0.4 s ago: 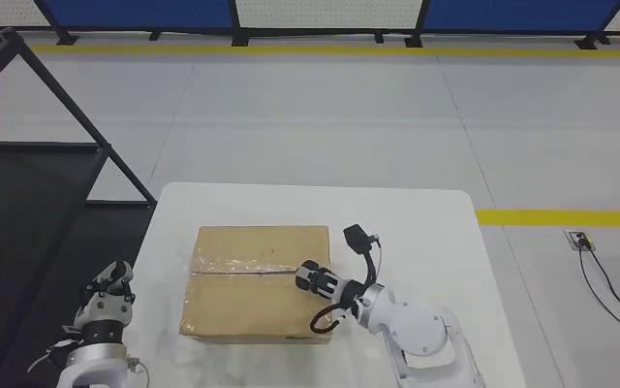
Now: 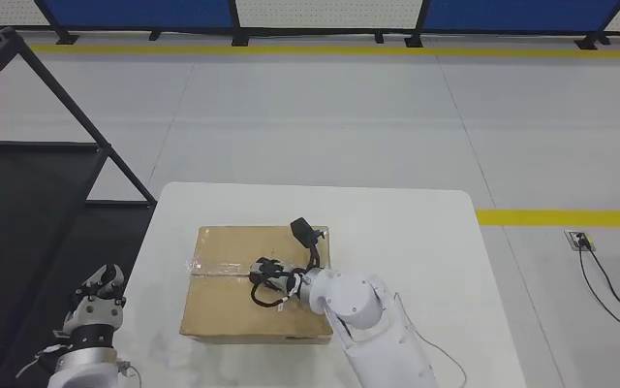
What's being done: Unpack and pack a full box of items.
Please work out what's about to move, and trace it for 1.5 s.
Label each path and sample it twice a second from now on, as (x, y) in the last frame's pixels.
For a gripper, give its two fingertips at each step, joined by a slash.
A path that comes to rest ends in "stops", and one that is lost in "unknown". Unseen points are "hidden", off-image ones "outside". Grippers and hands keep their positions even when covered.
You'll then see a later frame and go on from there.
robot's left gripper: (105, 266)/(105, 266) (93, 274)/(92, 274) (85, 284)/(84, 284) (79, 288)/(78, 288)
robot's right gripper: (252, 267)/(252, 267) (215, 267)/(215, 268) (194, 262)/(195, 262) (181, 265)/(182, 265)

